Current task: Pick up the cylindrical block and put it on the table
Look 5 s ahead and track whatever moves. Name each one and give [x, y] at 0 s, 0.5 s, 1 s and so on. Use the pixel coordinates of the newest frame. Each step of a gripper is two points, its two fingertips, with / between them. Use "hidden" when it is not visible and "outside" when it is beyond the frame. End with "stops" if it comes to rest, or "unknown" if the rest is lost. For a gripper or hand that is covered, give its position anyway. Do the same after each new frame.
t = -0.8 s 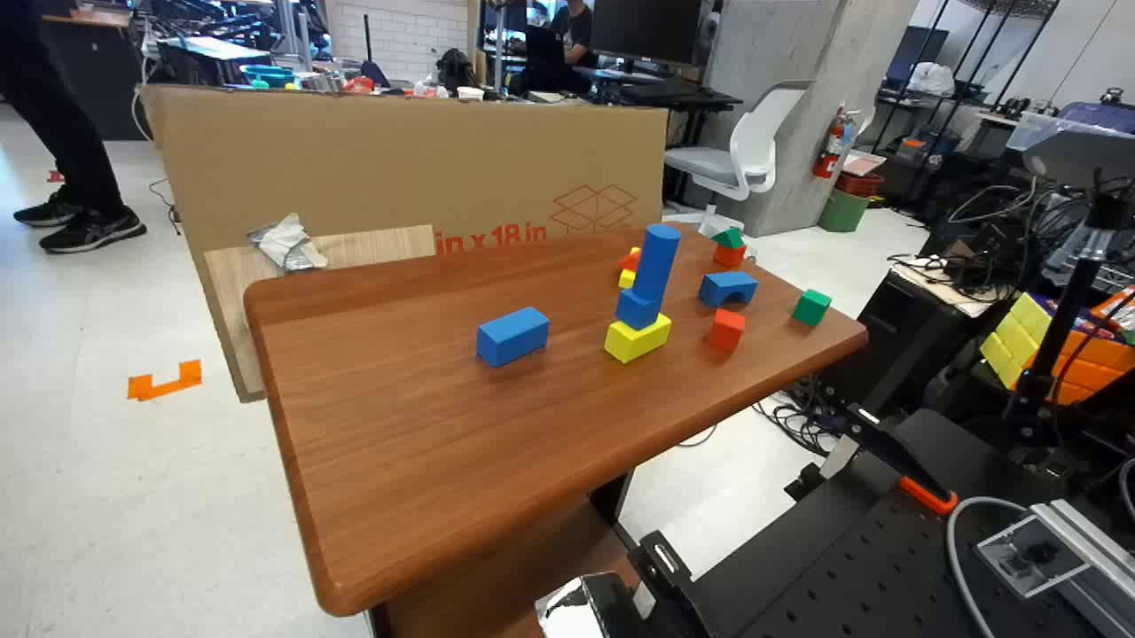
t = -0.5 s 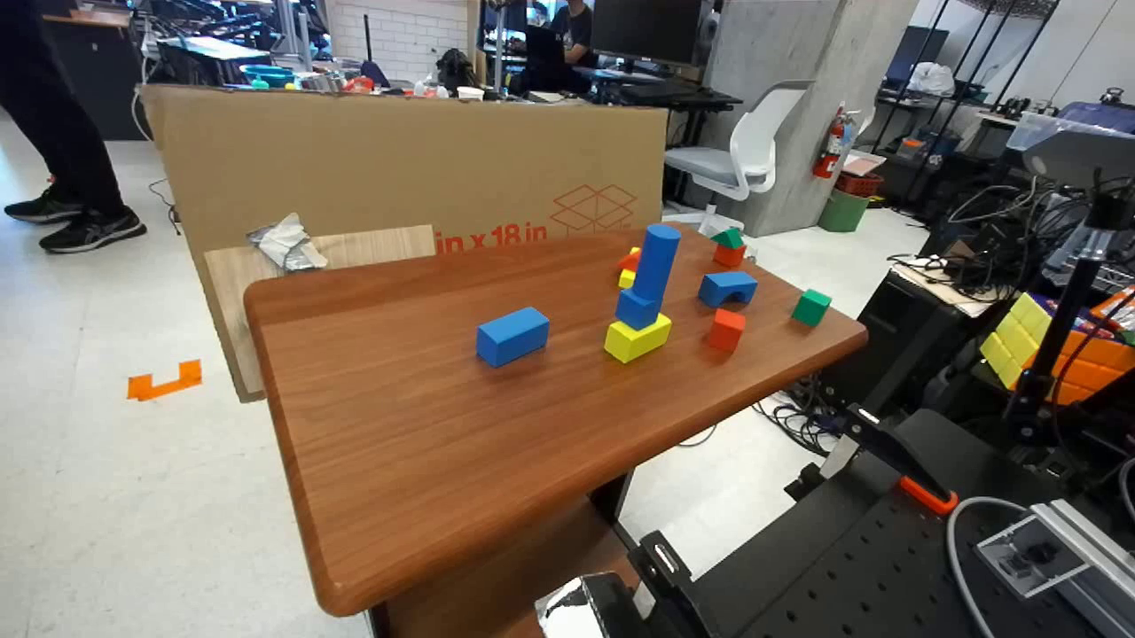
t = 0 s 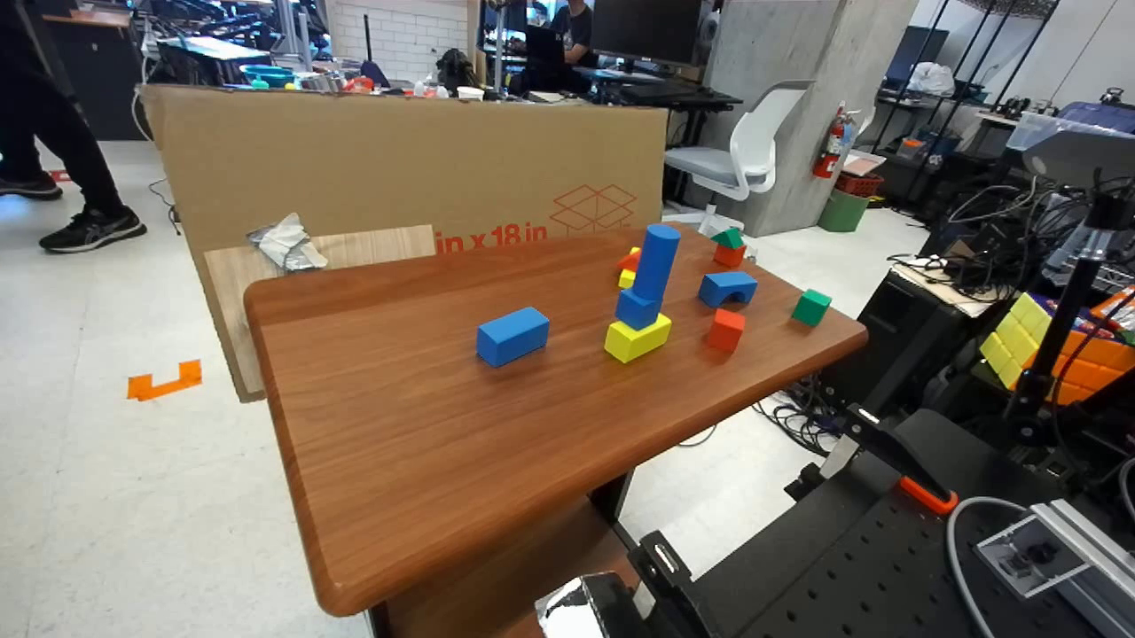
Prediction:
blue cylindrical block: [654, 262] [654, 262] [654, 262] [654, 262] [654, 262] [654, 262] [654, 262] [654, 262] [647, 262] [633, 259] [606, 248]
black robot gripper: outside outside [778, 44]/[876, 64] [744, 159]/[833, 160] [704, 230]/[780, 212] [669, 280]/[735, 253] [642, 282]/[708, 252] [632, 268]/[694, 240] [639, 262]/[681, 243] [634, 255]/[662, 243] [604, 243]/[633, 233]

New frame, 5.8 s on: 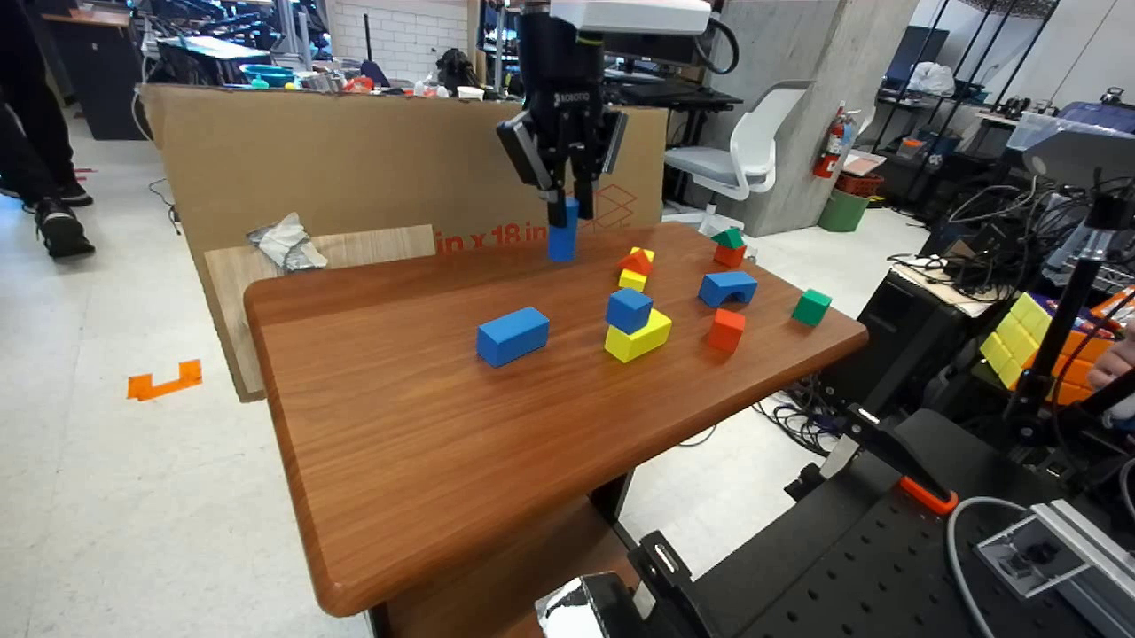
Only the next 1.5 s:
blue cylindrical block: [562, 230] [556, 238] [550, 246] [544, 253]
black robot gripper: [557, 225]/[585, 216] [539, 219]/[581, 208] [522, 213]/[577, 199] [505, 207]/[573, 191]

